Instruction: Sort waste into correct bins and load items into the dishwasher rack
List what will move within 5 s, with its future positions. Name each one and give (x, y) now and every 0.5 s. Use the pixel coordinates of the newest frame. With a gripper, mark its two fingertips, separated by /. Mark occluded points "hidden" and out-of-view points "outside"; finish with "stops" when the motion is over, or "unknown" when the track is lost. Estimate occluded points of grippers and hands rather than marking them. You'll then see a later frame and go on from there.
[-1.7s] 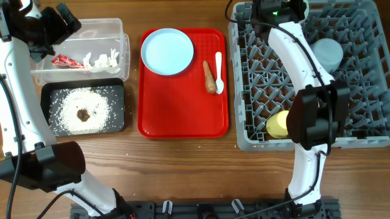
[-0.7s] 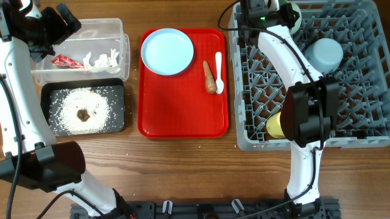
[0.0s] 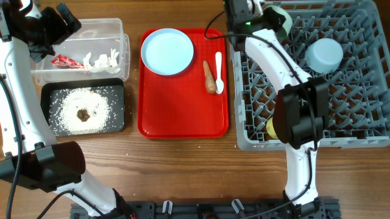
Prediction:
pale green bowl: (278, 23) (269, 34) (263, 41) stops
light blue plate: (167, 52) (167, 52) (165, 57) (222, 51) (315, 43) (308, 53) stops
white plastic spoon: (219, 74) (219, 74) (219, 74) (219, 74) (219, 74) (219, 74) (219, 74) (219, 74) (217, 76) (216, 82) (216, 86)
carrot: (209, 78) (209, 78) (209, 78) (209, 78) (209, 78) (209, 78) (209, 78) (209, 78) (206, 80) (196, 82) (186, 80)
robot's right gripper: (279, 21)/(283, 17) (220, 33)/(245, 18) (181, 59)/(196, 61) (201, 55)/(201, 55) (357, 22)/(358, 21) (300, 41)/(330, 22) (199, 45)/(219, 45) (211, 65)/(224, 64) (213, 80)/(225, 79) (212, 91)/(226, 88) (216, 99)/(223, 98)

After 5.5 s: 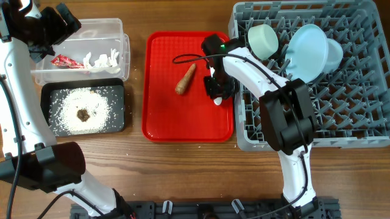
white plastic spoon: (214, 85) (241, 51) (252, 67) (247, 76) (245, 80) stops
carrot: (185, 80) (185, 80) (185, 80) (185, 80) (185, 80) (187, 81) (159, 73) (72, 99) (66, 121) (70, 125) (70, 125)
robot's left gripper: (52, 45)/(79, 24) (52, 45)/(79, 24) (52, 45)/(79, 24) (52, 45)/(79, 24) (78, 41)/(99, 21) (183, 80)/(197, 82) (178, 87)/(180, 88) (36, 97)/(38, 94) (75, 130)/(79, 119) (74, 56)/(102, 32) (82, 55)/(111, 34)
robot's right gripper: (214, 98)/(222, 97) (237, 69)/(246, 69) (248, 79)/(258, 79) (240, 43)/(263, 41) (265, 39)/(301, 42) (278, 37)/(314, 42) (278, 37)/(314, 43) (278, 37)/(314, 43) (278, 37)/(313, 44) (294, 22)/(337, 23) (288, 20)/(330, 21)

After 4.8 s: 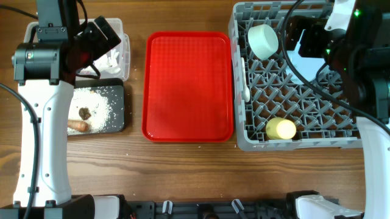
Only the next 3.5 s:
robot's left gripper: (82, 55)/(111, 34) (81, 56)/(111, 34) (81, 55)/(111, 34) (82, 50)/(112, 31) (97, 117)/(126, 110) (98, 121)/(126, 115) stops
robot's right gripper: (287, 21)/(328, 23) (281, 98)/(316, 96) (274, 112)/(306, 109) stops

